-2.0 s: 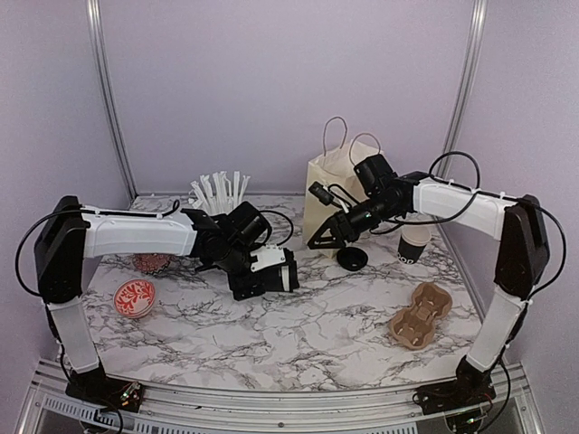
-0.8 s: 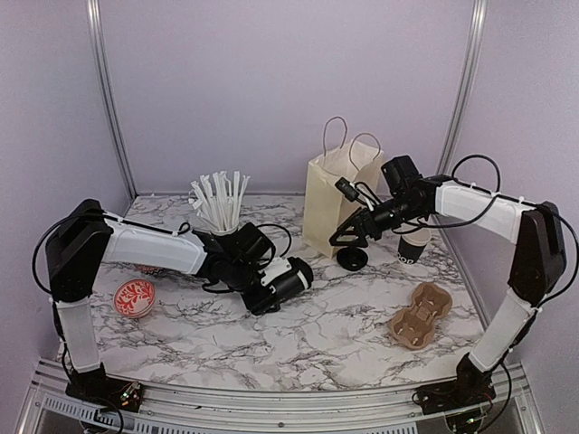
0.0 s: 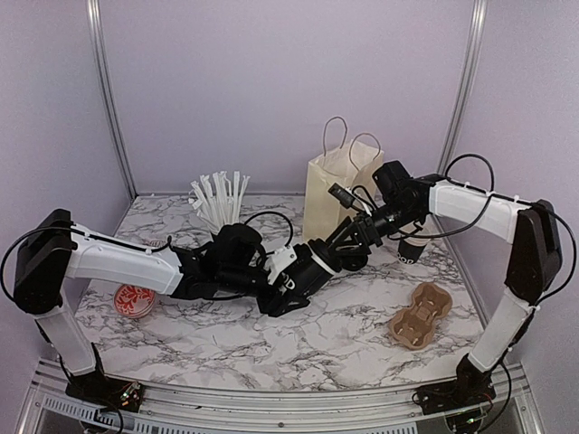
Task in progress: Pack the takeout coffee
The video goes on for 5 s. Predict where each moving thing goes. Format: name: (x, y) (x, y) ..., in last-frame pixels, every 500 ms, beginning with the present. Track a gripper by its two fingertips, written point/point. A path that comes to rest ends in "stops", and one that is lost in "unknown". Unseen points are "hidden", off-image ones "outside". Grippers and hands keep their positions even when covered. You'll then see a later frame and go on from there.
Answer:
black coffee cup with lid: (308, 269) (308, 268) (307, 276) (302, 304) (298, 322) (297, 325) (297, 326) (296, 327) (298, 328) (304, 329) (308, 329)
robot's left gripper: (299, 283)/(308, 304) (296, 281)/(307, 302) (271, 291)/(290, 321) (235, 272)/(266, 286) (246, 298)/(265, 294) (264, 310)/(275, 305) (270, 319)/(277, 316) (273, 320)/(280, 316) (277, 322)/(283, 319) (287, 325)/(290, 322) (291, 326)/(293, 325)
robot's right gripper: (330, 252)/(327, 245) (327, 257)/(326, 250) (326, 260)/(327, 250) (309, 300)/(308, 279) (306, 322)/(301, 296) (304, 326)/(298, 299) (304, 328)/(298, 301) (302, 330)/(295, 303) (303, 330)/(297, 304) (310, 334)/(303, 308) (314, 337)/(307, 312)

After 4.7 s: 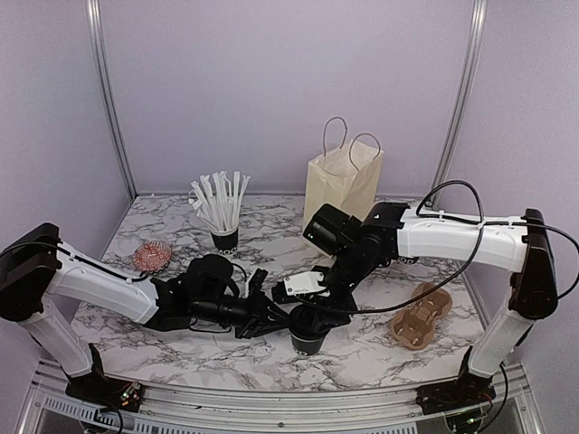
black coffee cup with lid: (308, 329) (308, 329) (308, 329) (292, 329) (305, 317) (292, 287) (267, 255) stops
robot's left gripper: (290, 326)/(293, 323) (290, 329)/(292, 326) (284, 327)/(291, 324) (257, 307)/(272, 305) (246, 285)/(263, 285) (234, 274)/(252, 274) (218, 266)/(236, 265) (211, 271)/(229, 270) (210, 271)/(228, 271) stops
robot's right gripper: (312, 335)/(305, 310) (314, 338)/(307, 312) (311, 339)/(306, 314) (291, 339)/(285, 313) (299, 324)/(295, 299) (297, 285)/(299, 262) (260, 254)/(272, 232) (259, 249)/(272, 229) (263, 235)/(276, 212) (318, 153)/(335, 130) (365, 138)/(379, 126)

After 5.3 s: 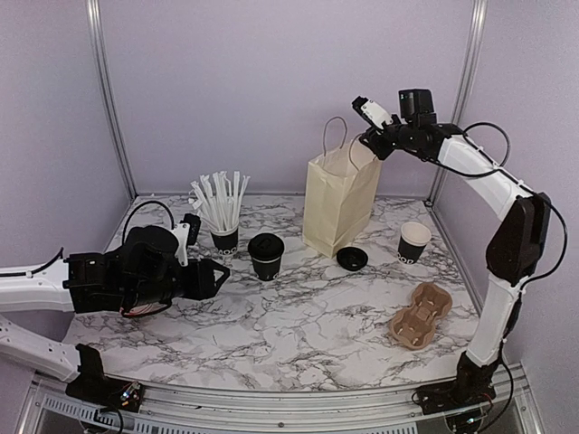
cream paper bag with handles: (341, 199) (355, 188) (346, 166) (337, 246) (307, 271) (288, 281) (288, 286) (290, 288) (290, 288) (289, 286) (280, 287)
black paper cup without lid: (413, 242) (413, 242) (433, 263) (435, 268) (435, 263) (434, 257) (431, 247) (429, 239) (428, 238) hidden hidden
robot's left gripper: (210, 271)/(228, 272) (206, 273)/(225, 273) (197, 265)/(215, 265) (187, 253)/(208, 254) (186, 242)/(208, 240) (192, 244)/(214, 241) (217, 205)/(246, 211) (241, 232)/(262, 245) (255, 246)/(260, 249) (257, 248)/(257, 248) (243, 243)/(243, 243)
robot's right gripper: (362, 140)/(369, 134) (366, 111)/(366, 111) (369, 83)/(369, 83) (353, 113)/(353, 113) (312, 171)/(312, 171) (301, 199)/(301, 195) (317, 232)/(310, 201) (388, 277)/(394, 252) (420, 301)/(424, 287) (413, 323)/(412, 315) (388, 309)/(387, 303)

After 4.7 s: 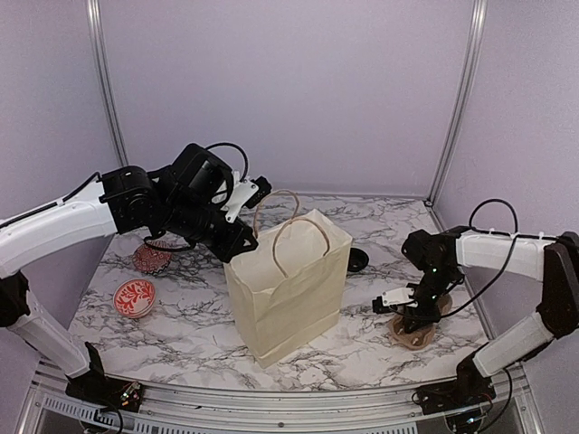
cream paper bag with handles: (288, 286) (275, 288) (270, 290) (271, 290) (271, 290) (271, 290) (271, 290) (281, 301) (290, 304) (291, 306) (291, 310)
brown cardboard cup carrier: (421, 316) (413, 309) (410, 307) (410, 307) (410, 307) (407, 304) (375, 190) (324, 198) (291, 228) (282, 244) (282, 258)
robot's left gripper: (255, 246)/(255, 246) (238, 250)/(238, 250) (232, 244)/(239, 252) (230, 241)/(239, 253) (229, 241)/(238, 252) (229, 240)/(238, 251) (243, 251)/(246, 258) (258, 256)/(258, 256) (263, 255)/(268, 264) (228, 221)/(240, 239) (192, 208)/(211, 226)
robot's right gripper: (407, 331)/(406, 325) (381, 303)/(381, 291) (405, 300)/(406, 283) (412, 310)/(412, 295) (410, 313)/(410, 301) (407, 307)/(407, 299) (383, 198)/(382, 188) (338, 203)/(331, 190) (302, 238)/(295, 226) (290, 251)/(284, 240) (288, 259)/(284, 249)

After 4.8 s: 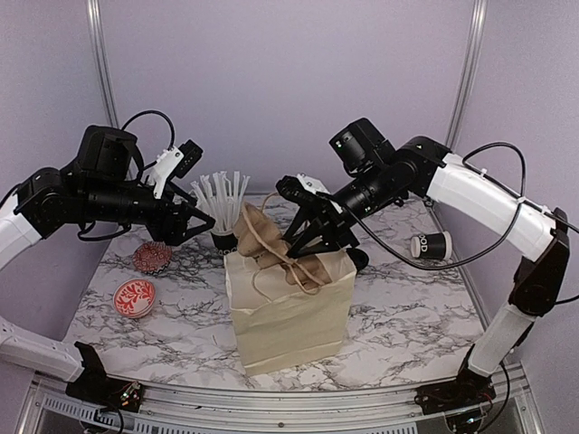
cream paper bag with handles: (289, 308) (294, 312) (298, 314) (302, 312) (302, 311) (301, 293) (301, 285) (305, 284) (311, 283) (322, 282) (314, 293)
brown cardboard cup carrier: (280, 249) (284, 276) (289, 299) hidden hidden (301, 294) (301, 294) (301, 297) (300, 299) hidden hidden
robot's left gripper: (196, 204)/(213, 223) (188, 208)/(207, 226) (189, 212)/(208, 231) (191, 219)/(211, 237) (192, 224)/(211, 243) (216, 220)/(231, 240) (254, 220)/(269, 242) (279, 227)/(288, 240) (288, 233)/(288, 233) (264, 230)/(264, 230) (269, 241)/(269, 241)
robot's right gripper: (288, 255)/(284, 245) (287, 284)/(285, 274) (297, 314)/(294, 303) (300, 327)/(297, 318) (304, 335)/(298, 314) (300, 305)/(290, 273) (302, 296)/(293, 265) (303, 292)/(294, 261) (310, 279)/(297, 244) (357, 215)/(345, 182) (328, 261)/(313, 232)

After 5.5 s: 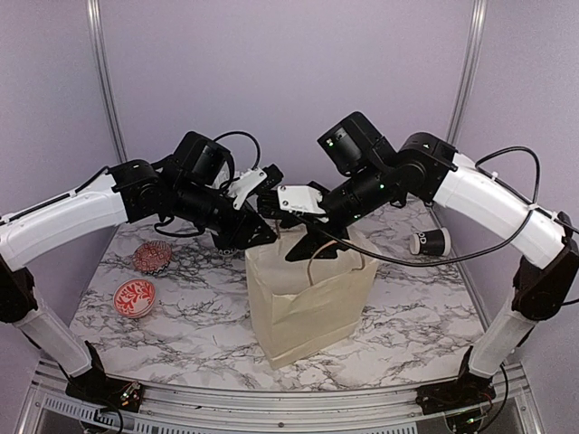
robot's left gripper: (267, 230)/(275, 239) (262, 219)/(274, 232) (241, 212)/(253, 227) (237, 217)/(251, 231) (206, 207)/(227, 219) (184, 205)/(205, 212) (193, 203)/(214, 211) (206, 192)/(225, 199) (235, 212)/(255, 221) (245, 228)/(268, 238) (254, 236)/(272, 245)
robot's right gripper: (288, 259)/(283, 228) (284, 223)/(284, 189) (315, 213)/(317, 178) (311, 212)/(312, 206) (312, 210)/(312, 208) (307, 216)/(307, 213) (351, 193)/(354, 165) (365, 219)/(372, 198) (362, 234)/(370, 214) (360, 240)/(367, 220) (359, 241)/(366, 222)

